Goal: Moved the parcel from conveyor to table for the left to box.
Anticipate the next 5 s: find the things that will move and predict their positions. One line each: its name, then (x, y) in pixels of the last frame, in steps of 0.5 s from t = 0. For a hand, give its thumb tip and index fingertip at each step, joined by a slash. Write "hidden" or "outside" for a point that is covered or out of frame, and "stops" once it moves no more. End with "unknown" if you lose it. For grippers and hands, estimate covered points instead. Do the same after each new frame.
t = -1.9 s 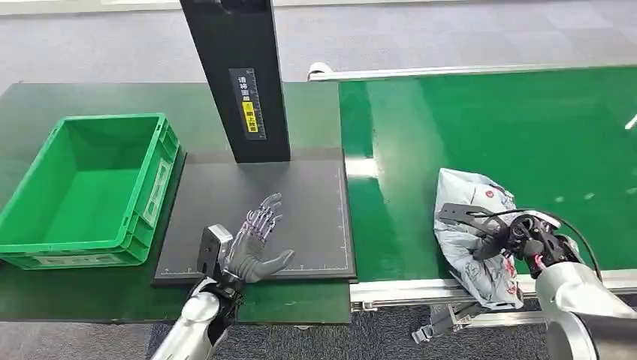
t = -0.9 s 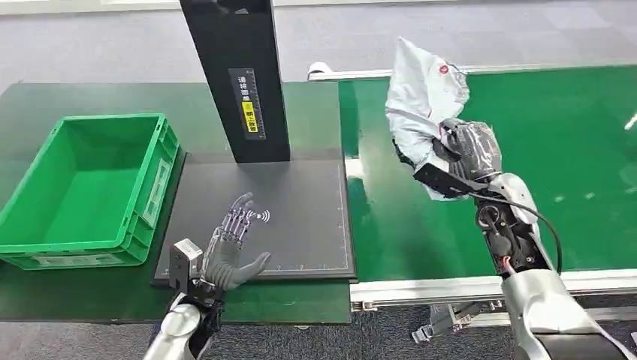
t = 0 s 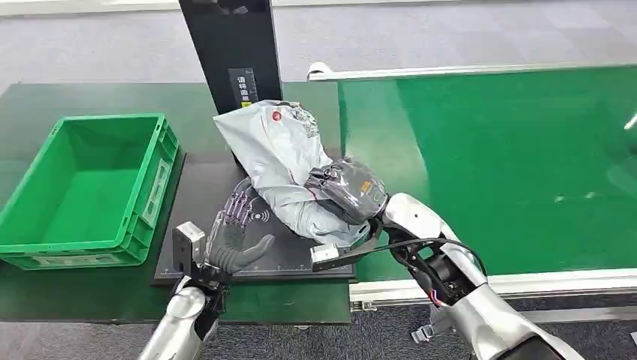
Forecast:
white plastic parcel with red print: (289, 172) (289, 191) (290, 208) (290, 207) (298, 213) (312, 234) (320, 253) (320, 253) (324, 255) (337, 262) (344, 267)
white plastic parcel with red stripe: hidden hidden (635, 153) (635, 168) (635, 175) (635, 181) (635, 184) (635, 185) (632, 187) (626, 190) (620, 191)
left robot hand: (273, 237)/(251, 179) (269, 234)/(248, 177) (268, 234)/(248, 180) (268, 232)/(247, 179) (269, 228)/(247, 175) (267, 228)/(243, 176) (259, 233)/(234, 182) (256, 236)/(231, 185) (263, 242)/(242, 194) (282, 255)/(273, 213) (290, 261)/(287, 223)
right robot hand: (317, 201)/(306, 183) (297, 225)/(285, 210) (295, 246)/(282, 228) (301, 234)/(284, 198) (304, 208)/(288, 158) (333, 186)/(345, 130) (374, 179)/(422, 116) (395, 186)/(446, 127) (403, 192)/(451, 134) (422, 203)/(460, 151) (430, 208)/(464, 158)

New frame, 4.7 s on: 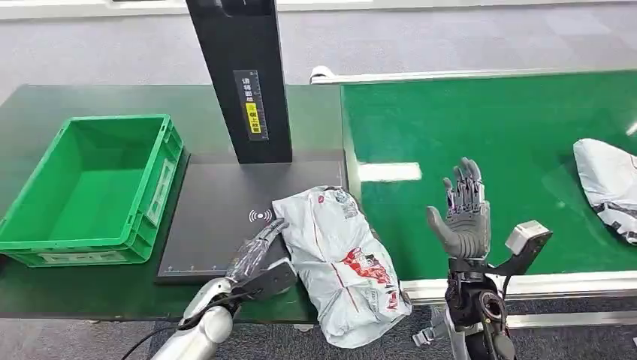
white plastic parcel with red stripe: (624, 191) (617, 192) (609, 192) (602, 192) (595, 193) (588, 193) (580, 194) (573, 195) (566, 196) (558, 196) (549, 197)
left robot hand: (290, 261)/(286, 221) (291, 261)/(288, 225) (281, 255)/(279, 225) (254, 240)/(254, 218) (227, 225)/(229, 210) (216, 218)/(207, 192) (250, 232)/(225, 166) (325, 257)/(314, 174) (364, 270)/(376, 202) (363, 282)/(379, 226) (361, 289)/(374, 234)
right robot hand: (430, 208)/(464, 158) (431, 208)/(464, 159) (431, 208)/(465, 160) (432, 210)/(466, 162) (433, 211)/(466, 165) (433, 211)/(467, 166) (429, 210)/(462, 164) (419, 205)/(450, 158) (417, 205)/(447, 159) (418, 213)/(448, 167) (419, 215)/(449, 171)

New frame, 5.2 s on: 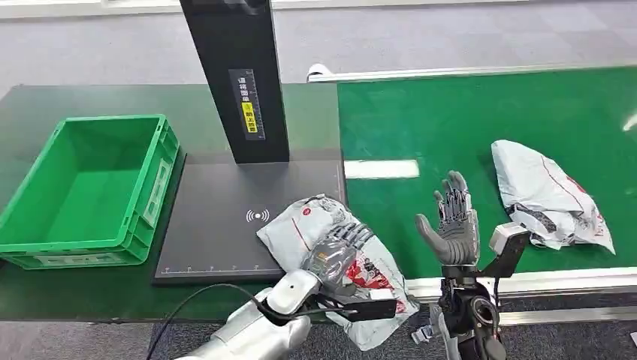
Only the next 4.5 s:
white plastic parcel with red print: (341, 269) (342, 271) (335, 241) (273, 183) (173, 124) (143, 132) (66, 186) (57, 204) stops
white plastic parcel with red stripe: (545, 197) (538, 198) (530, 198) (522, 199) (514, 199) (506, 200) (495, 199) (488, 199) (480, 200) (472, 201)
left robot hand: (360, 289)/(373, 235) (357, 281)/(362, 249) (349, 251)/(344, 219) (294, 201)/(284, 169) (213, 146)/(201, 116) (184, 142)/(171, 116) (103, 163)/(86, 151) (97, 181)/(74, 165) (107, 157)/(61, 126) (117, 128)/(45, 88)
right robot hand: (419, 215)/(451, 171) (419, 217)/(451, 174) (422, 218)/(455, 176) (428, 219)/(460, 177) (430, 224)/(463, 182) (431, 224)/(464, 182) (433, 219)/(463, 175) (420, 215)/(448, 172) (418, 218)/(444, 174) (420, 224)/(432, 176)

